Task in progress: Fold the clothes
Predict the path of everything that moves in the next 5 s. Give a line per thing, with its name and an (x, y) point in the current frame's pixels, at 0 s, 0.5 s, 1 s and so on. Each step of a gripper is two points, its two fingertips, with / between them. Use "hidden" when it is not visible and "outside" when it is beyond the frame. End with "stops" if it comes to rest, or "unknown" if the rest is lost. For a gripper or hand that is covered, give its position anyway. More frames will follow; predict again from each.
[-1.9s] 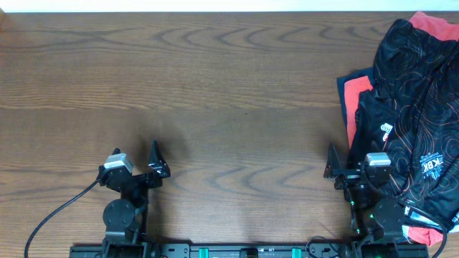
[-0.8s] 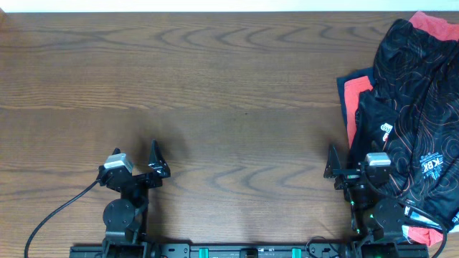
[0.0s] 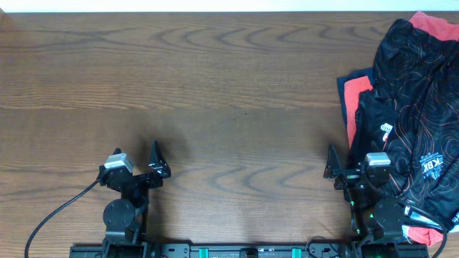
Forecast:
black patterned jersey: (415, 122) (410, 125) (409, 126) (408, 123) (405, 117) (402, 110) (372, 113) (335, 123) (328, 125) (330, 125) (308, 117)
robot's left gripper: (121, 150)/(155, 142) (124, 149)/(160, 141) (127, 150)/(164, 141) (128, 150)/(164, 141) (128, 150)/(164, 141) (128, 150)/(164, 141) (128, 149)/(164, 141) (131, 147)/(167, 138) (173, 146)/(200, 136) (211, 151)/(224, 147) (160, 95)/(161, 94)
robot's right gripper: (330, 145)/(369, 143) (335, 142)/(375, 141) (336, 156)/(370, 159) (344, 169)/(364, 172) (354, 175)/(354, 175) (326, 125)/(326, 125) (225, 127)/(225, 127) (226, 143)/(256, 125) (301, 133)/(339, 131) (310, 135)/(348, 135) (313, 136)/(352, 137)

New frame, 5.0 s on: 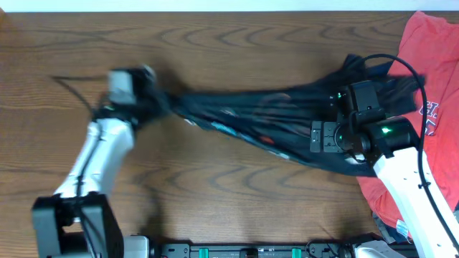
black patterned jersey: (308, 117) (213, 106) (211, 106) (211, 106) (210, 107) (205, 112) (202, 115) (202, 115) (204, 118) (205, 114) (210, 116)
robot's left gripper: (160, 95)/(161, 94) (124, 119)/(150, 99) (196, 156)/(221, 138) (219, 165)/(244, 148) (221, 161)/(222, 160) (143, 160)/(143, 160) (135, 170)/(135, 169) (135, 170)/(135, 170) (140, 176)/(140, 176) (126, 164)/(127, 163) (89, 128)/(90, 128)
robot's right gripper: (313, 136)/(352, 137) (313, 138)/(352, 138) (313, 138)/(352, 139) (314, 138)/(352, 139) (314, 140)/(353, 141) (310, 138)/(348, 145) (297, 147)/(324, 157) (292, 148)/(310, 157) (309, 164)/(309, 164) (343, 149)/(343, 149) (383, 108)/(383, 108)

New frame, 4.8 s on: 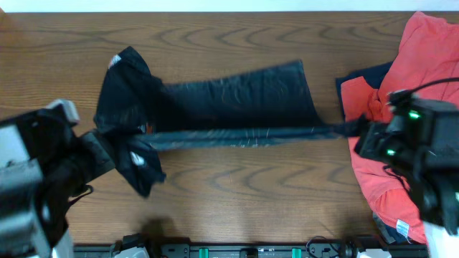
black patterned jersey: (207, 112) (217, 124) (208, 72) (231, 68) (255, 76) (261, 83) (261, 83) (262, 83) (263, 83) (251, 89) (225, 104)
robot's left gripper: (105, 142)/(106, 141) (90, 102)/(91, 101) outside outside (118, 79)/(118, 78) (149, 117)/(176, 107) (177, 138)/(204, 131) (200, 135)/(220, 129) (219, 135)/(219, 135) (174, 123)/(174, 123) (119, 154)/(120, 154)
robot's right gripper: (364, 123)/(364, 123) (368, 89)/(368, 89) (343, 18)/(343, 18) (382, 22)/(382, 22) (361, 97)/(361, 97) (361, 100)/(361, 100) (361, 100)/(361, 100) (361, 101)/(361, 101) (361, 102)/(361, 102) (358, 104)/(358, 104) (339, 140)/(339, 140)

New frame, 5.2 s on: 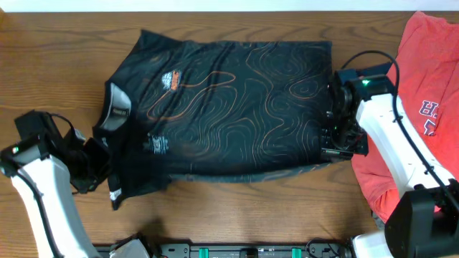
black patterned jersey: (215, 113) (217, 109) (219, 99) stops
robot's left gripper: (116, 168)/(116, 167) (114, 152)/(115, 152) (119, 112)/(120, 111) (118, 101)/(135, 89) (132, 130)/(150, 117) (151, 138)/(174, 133) (167, 144)/(169, 144) (163, 147)/(164, 147) (163, 143)/(164, 143) (153, 103)/(174, 99) (106, 122)/(126, 111)
robot's right gripper: (333, 161)/(333, 161) (331, 125)/(331, 125) (322, 100)/(322, 100) (320, 86)/(338, 89) (323, 113)/(339, 116) (316, 132)/(329, 134) (316, 135)/(328, 137) (316, 135)/(329, 137) (316, 135)/(329, 137) (316, 135)/(329, 137) (310, 127)/(326, 128)

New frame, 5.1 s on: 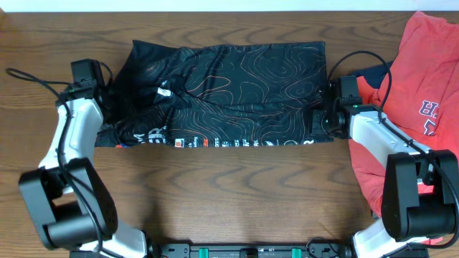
black patterned jersey: (218, 97) (218, 103) (219, 116) (224, 126) stops
robot's left gripper: (108, 124)/(129, 112) (119, 143)/(139, 132) (109, 171)/(129, 157) (99, 168)/(120, 153) (112, 81)/(135, 69) (132, 65)/(154, 58) (138, 64)/(160, 58) (150, 61)/(155, 60) (147, 68)/(147, 67) (137, 67)/(137, 67) (137, 69)/(138, 69)
robot's right gripper: (308, 125)/(326, 126) (311, 129)/(323, 130) (326, 165)/(328, 165) (330, 170)/(338, 172) (318, 116)/(344, 121) (316, 119)/(343, 125) (315, 119)/(342, 124) (315, 119)/(336, 123) (315, 123)/(334, 126) (313, 81)/(331, 85) (323, 72)/(340, 78)

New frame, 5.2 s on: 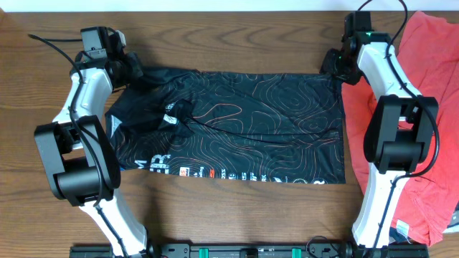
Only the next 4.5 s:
black patterned jersey: (224, 126) (224, 126) (224, 126) (224, 126) (224, 126) (224, 127) (223, 139) (221, 143) (220, 146) (219, 147)
robot's left gripper: (137, 69)/(138, 69) (138, 70)/(138, 69) (138, 70)/(138, 70) (138, 71)/(138, 70) (138, 71)/(139, 71) (134, 72)/(134, 72) (120, 109)/(121, 109) (121, 128)/(122, 128) (116, 145)/(117, 144) (114, 149)/(114, 149)
robot's right gripper: (324, 70)/(342, 77) (330, 77)/(335, 79) (326, 69)/(338, 74) (330, 70)/(334, 71) (332, 73)/(332, 73) (340, 77)/(340, 77) (355, 102)/(355, 102) (357, 122)/(357, 122) (354, 151)/(354, 151) (343, 163)/(355, 165)

